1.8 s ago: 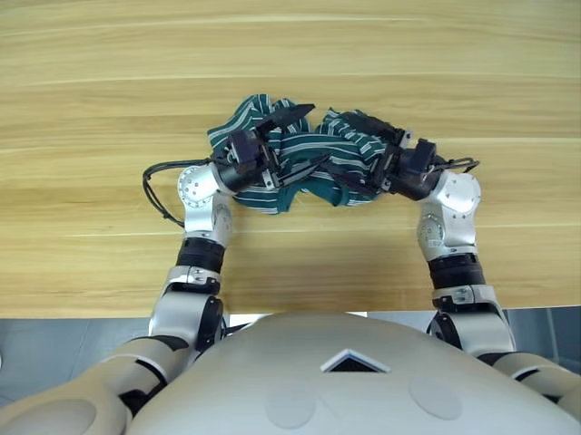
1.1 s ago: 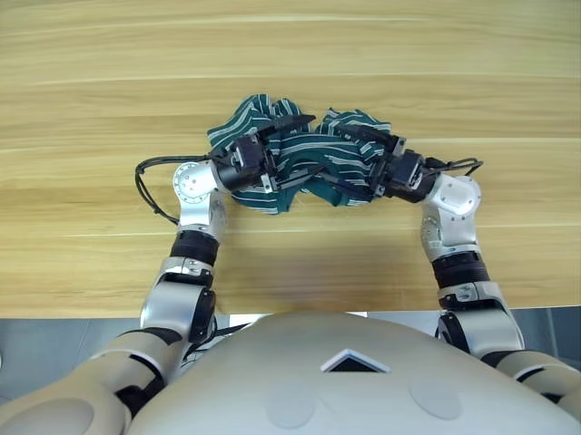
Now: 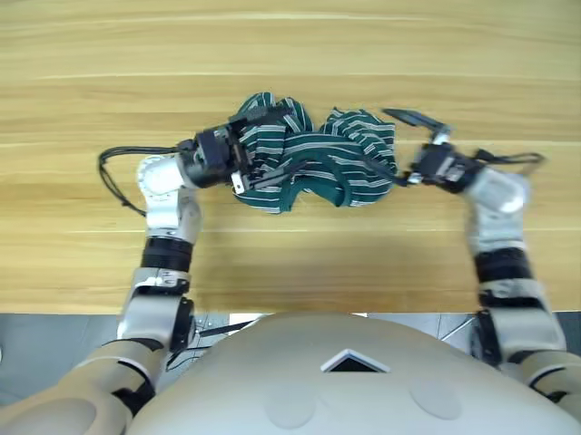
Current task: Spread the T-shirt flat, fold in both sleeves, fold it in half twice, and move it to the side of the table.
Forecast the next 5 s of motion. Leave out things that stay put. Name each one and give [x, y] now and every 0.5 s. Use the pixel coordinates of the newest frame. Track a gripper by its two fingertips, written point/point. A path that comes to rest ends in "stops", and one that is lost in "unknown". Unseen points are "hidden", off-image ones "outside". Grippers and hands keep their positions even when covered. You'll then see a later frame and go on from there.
green striped T-shirt: [300, 157] [300, 157] [300, 157] [300, 157] [300, 157] [300, 157] [300, 157] [308, 129] [315, 101] [322, 73] [328, 81]
left gripper: [293, 110]/[307, 162] [264, 160]/[273, 207] [257, 181]/[262, 213] [256, 195]/[256, 210] [255, 203]/[253, 208] [256, 203]/[254, 208] [257, 201]/[255, 206] outside outside outside outside
right gripper: [382, 110]/[361, 158] [403, 158]/[387, 197] [390, 179]/[379, 207] [367, 194]/[362, 209] [353, 207]/[353, 209] [363, 208]/[361, 221] [372, 178]/[364, 205] [412, 120]/[405, 141] [451, 62]/[446, 78] [490, 5]/[487, 14] outside

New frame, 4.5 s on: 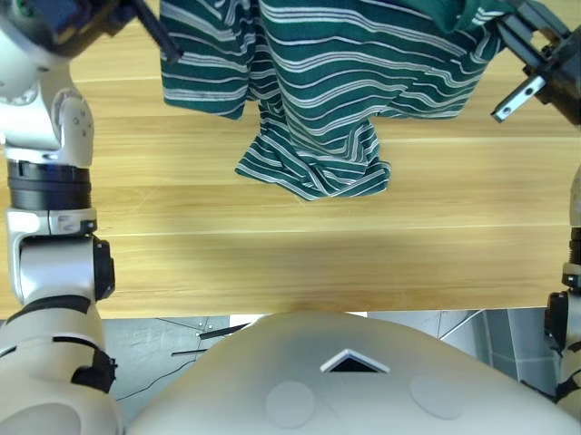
green striped T-shirt: [322, 73] [328, 81] [326, 52] [320, 45] [324, 152] [330, 172] [330, 175] [329, 179] [326, 191] [325, 196] [325, 196]
left gripper: outside outside outside outside [222, 235]/[221, 238] [223, 224]/[224, 250] [221, 194]/[225, 236] [223, 198]/[228, 231] [231, 253]/[230, 265] [206, 248]/[205, 261] [185, 218]/[186, 247]
right gripper: [490, 5]/[487, 14] outside outside outside [402, 237]/[401, 242] [398, 251]/[396, 274] [417, 208]/[409, 240] [440, 154]/[431, 169] [426, 154]/[423, 160] [419, 157]/[418, 160] [417, 159]/[416, 162]

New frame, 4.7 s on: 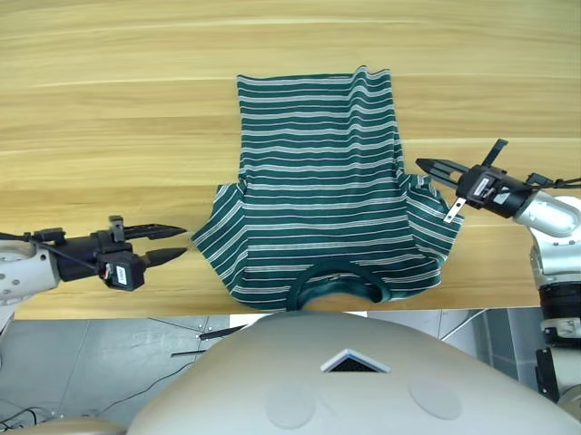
left gripper: [187, 230]/[187, 249] [184, 210]/[185, 246] [191, 211]/[191, 246] [201, 217]/[199, 247] [201, 234]/[199, 245] [205, 230]/[203, 238] [216, 225]/[214, 231] [255, 219]/[251, 226] [270, 229]/[266, 234] [281, 234]/[278, 240] [291, 233]/[288, 238]
right gripper: [417, 160]/[416, 162] [417, 159]/[416, 161] [416, 161]/[415, 163] [415, 163]/[414, 166] [415, 163]/[414, 166] [415, 164]/[414, 167] [415, 165]/[414, 168] [409, 166]/[408, 169] [407, 165]/[406, 167] [405, 164]/[404, 166] [400, 163]/[399, 165]

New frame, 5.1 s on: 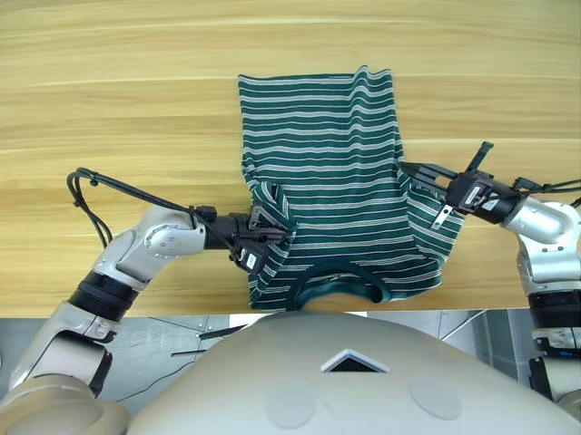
left gripper: [291, 233]/[288, 238] [297, 230]/[294, 251] [284, 183]/[281, 222] [284, 172]/[281, 223] [287, 173]/[284, 222] [289, 172]/[287, 221] [291, 171]/[288, 221] stops
right gripper: [399, 163]/[399, 166] [400, 163]/[399, 166] [555, 113]/[528, 142] [468, 217]/[461, 240] [462, 211]/[457, 229] [457, 217]/[456, 224] [457, 211]/[457, 216] [429, 208]/[429, 212] [389, 218]/[389, 223] [366, 218]/[367, 223] [359, 220]/[361, 230]

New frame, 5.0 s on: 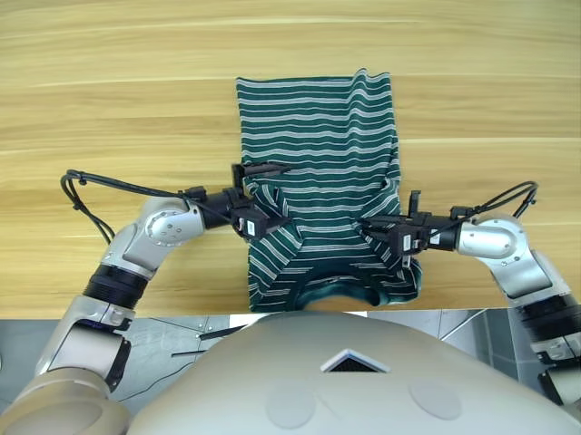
green striped T-shirt: [324, 192] [323, 192] [323, 192] [320, 182] [316, 173] [307, 171] stops
left gripper: [292, 168]/[291, 219] [292, 168]/[291, 219] [279, 150]/[284, 210] [277, 152]/[282, 208] [268, 151]/[275, 205] [236, 144]/[249, 200] [214, 158]/[228, 218] [209, 224]/[212, 276] [236, 239]/[233, 287] [251, 255]/[246, 280] [250, 263]/[247, 277]
right gripper: [359, 220]/[361, 230] [349, 208]/[348, 242] [399, 147]/[379, 210] [387, 150]/[369, 208] [379, 150]/[362, 204] [396, 134]/[373, 192] [432, 142]/[404, 202] [412, 212]/[403, 265] [391, 231]/[391, 285] [381, 243]/[379, 285] [378, 255]/[378, 275]

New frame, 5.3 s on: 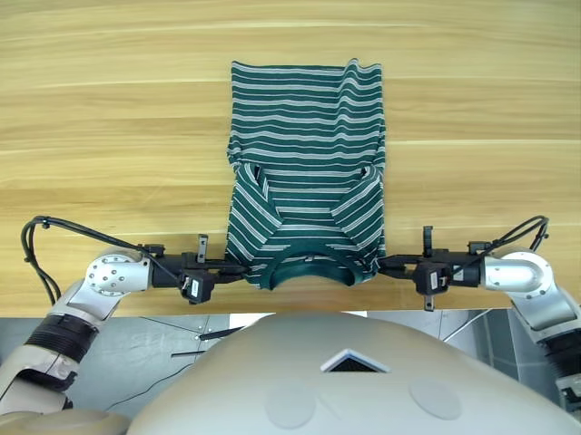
green striped T-shirt: [307, 172] [309, 184] [306, 204] [310, 170] [307, 145] [306, 137] [299, 127] [297, 123] [291, 122] [283, 130] [283, 130]
left gripper: [250, 268]/[247, 275] [244, 279]/[242, 285] [240, 292]/[238, 300] [234, 217]/[229, 227] [222, 91]/[221, 103] [235, 89]/[234, 99] [234, 88]/[235, 98] [208, 69]/[222, 77] [147, 15]/[179, 2] [145, 10]/[184, 4] [150, 13]/[190, 8]
right gripper: [377, 262]/[378, 269] [393, 266]/[394, 275] [403, 286]/[403, 295] [434, 167]/[427, 179] [400, 90]/[392, 102] [384, 81]/[379, 92] [377, 89]/[369, 98] [405, 74]/[379, 89] [405, 92]/[367, 122] [363, 154]/[342, 211] [346, 118]/[319, 191]

